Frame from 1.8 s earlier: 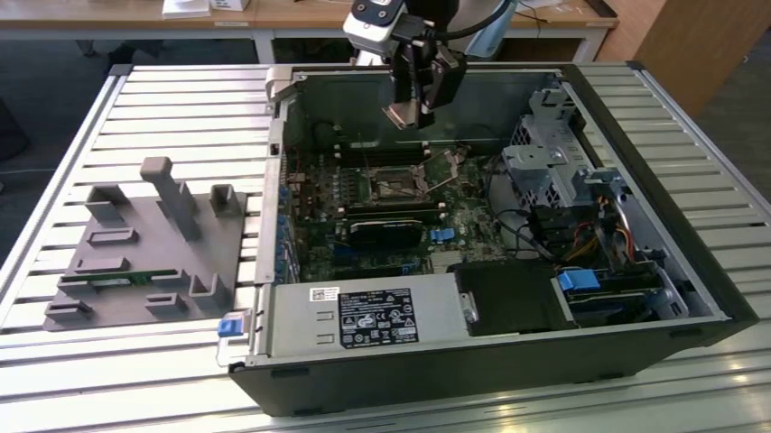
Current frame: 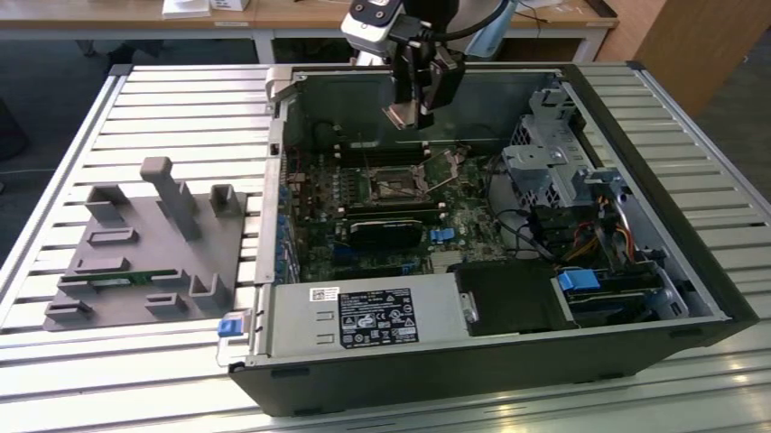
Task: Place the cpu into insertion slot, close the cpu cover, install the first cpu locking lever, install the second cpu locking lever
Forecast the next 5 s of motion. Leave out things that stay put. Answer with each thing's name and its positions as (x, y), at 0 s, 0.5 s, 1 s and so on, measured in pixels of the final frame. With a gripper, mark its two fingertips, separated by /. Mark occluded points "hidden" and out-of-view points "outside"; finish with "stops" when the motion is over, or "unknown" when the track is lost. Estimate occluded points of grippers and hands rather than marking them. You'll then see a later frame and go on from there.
silver square CPU: (401, 114) (401, 114) (401, 114) (401, 115) (401, 115) (401, 115) (401, 115) (400, 119) (399, 124) (398, 129) (398, 133)
gripper: (422, 125)/(404, 104) (422, 125)/(404, 105) (422, 126)/(405, 105) (422, 126)/(405, 105) (422, 126)/(405, 105) (421, 126)/(405, 105) (421, 127)/(405, 106) (420, 131)/(404, 110) (418, 136)/(403, 115) (415, 142)/(404, 120) (413, 147)/(404, 125)

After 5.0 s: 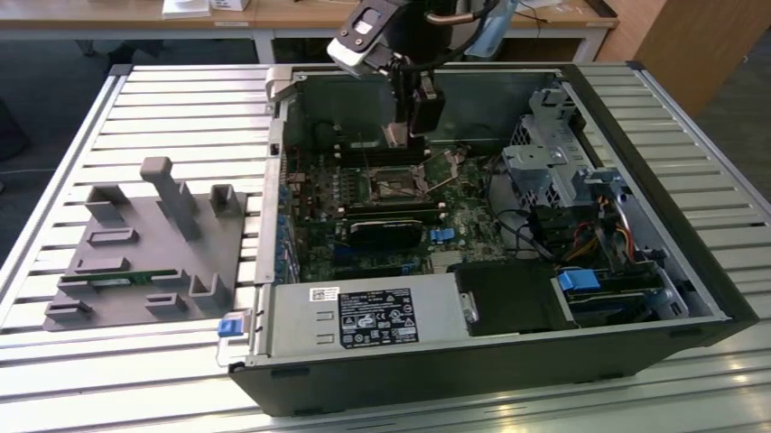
silver square CPU: (398, 133) (396, 138) (395, 142) (395, 144) (395, 146) (395, 148) (394, 151) (394, 155) (394, 158) stops
gripper: (413, 147)/(404, 125) (412, 151)/(403, 129) (410, 155)/(403, 132) (409, 157)/(402, 135) (407, 159)/(401, 137) (408, 160)/(402, 138) (407, 164)/(401, 142) (406, 168)/(401, 146) (406, 170)/(400, 149) (405, 174)/(400, 152) (403, 176)/(398, 155)

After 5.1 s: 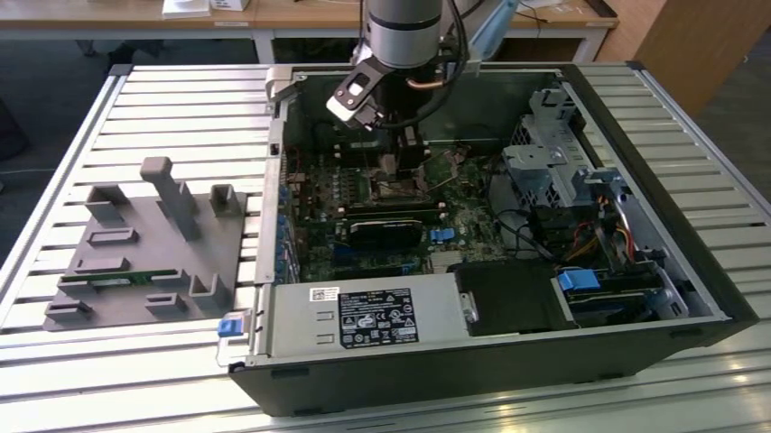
silver square CPU: (392, 164) (391, 166) (390, 168) (390, 169) (390, 171) (390, 174) stops
gripper: (403, 177)/(397, 156) (401, 178)/(396, 157) (400, 181)/(396, 160) (400, 184)/(395, 164) (400, 185)/(395, 165) (400, 188)/(395, 167) (399, 190)/(395, 170) stops

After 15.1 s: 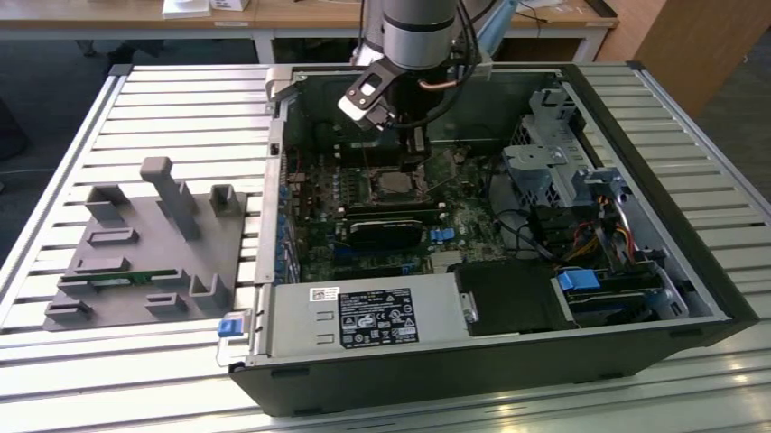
gripper: (407, 170)/(407, 170) (409, 168)/(409, 167) (417, 167)/(417, 167) (421, 163)/(421, 163) (431, 162)/(431, 161) (435, 160)/(435, 159) (438, 159)/(438, 159) (444, 158)/(444, 158) (449, 156)/(449, 155) (455, 155)/(454, 155) (460, 155)/(460, 155)

